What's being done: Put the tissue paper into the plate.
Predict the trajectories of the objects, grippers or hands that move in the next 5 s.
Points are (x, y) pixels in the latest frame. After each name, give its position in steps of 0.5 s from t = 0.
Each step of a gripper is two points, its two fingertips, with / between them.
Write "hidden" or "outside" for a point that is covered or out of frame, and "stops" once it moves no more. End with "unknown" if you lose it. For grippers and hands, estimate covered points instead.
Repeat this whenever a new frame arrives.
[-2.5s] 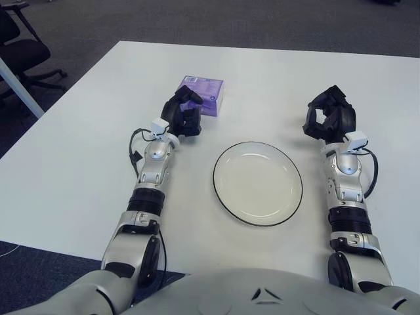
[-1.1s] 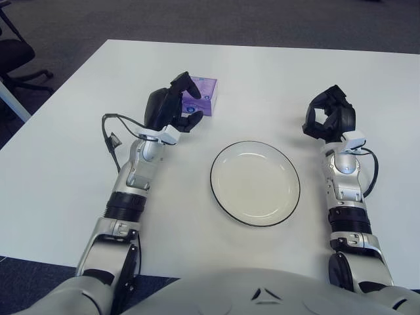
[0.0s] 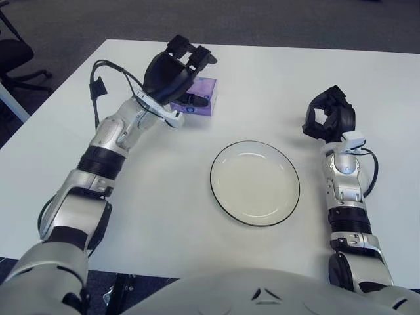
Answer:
left gripper: (208, 103)/(216, 62) (206, 110)/(218, 67) (203, 116)/(220, 72) (205, 119)/(222, 77) (204, 121)/(217, 80) (206, 114)/(215, 70) (206, 108)/(209, 62) (206, 113)/(209, 71) (207, 113)/(209, 77) (207, 110)/(209, 81) (207, 111)/(209, 83)

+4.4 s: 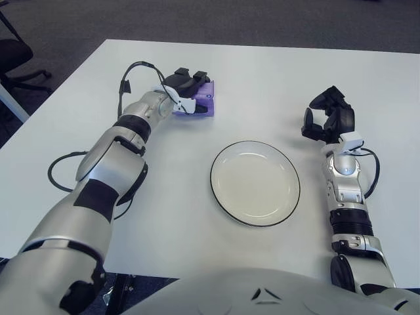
purple tissue pack: (193, 98) (193, 100) (196, 100) (206, 88) (227, 93) (243, 111) (250, 144) (255, 163) (257, 167) (261, 169) (262, 171)
left gripper: (207, 110)/(209, 80) (207, 111)/(209, 82) (206, 111)/(213, 84) (213, 104)/(226, 72) (226, 114)/(245, 78) (232, 135)/(260, 96) (232, 165)/(270, 132) (235, 181)/(278, 156) (238, 186)/(283, 164) (243, 188)/(288, 161) (245, 188)/(296, 159)

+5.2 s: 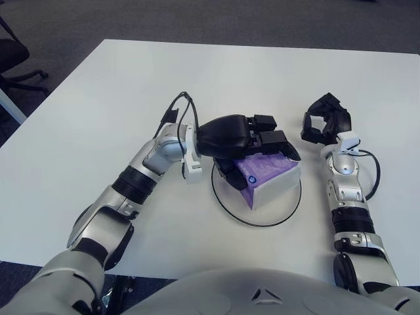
purple tissue pack: (261, 172) (253, 175) stops
left gripper: (244, 188)/(300, 159) (239, 190)/(301, 164) (238, 187)/(304, 161) (241, 183)/(308, 154) (241, 180)/(310, 143) (232, 166)/(292, 120) (217, 145)/(268, 92) (202, 128)/(242, 69) (193, 122)/(222, 67) (189, 122)/(211, 83) (186, 115)/(206, 104)

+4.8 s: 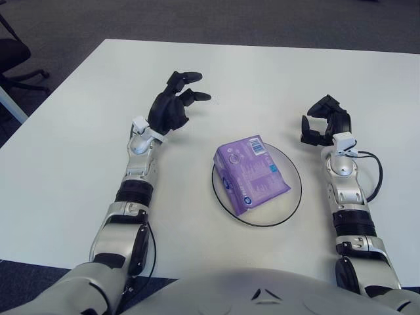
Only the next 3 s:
left gripper: (188, 119)/(211, 98) (184, 109)/(199, 112) (180, 102)/(192, 123) (183, 102)/(189, 126) (186, 102)/(190, 127) stops

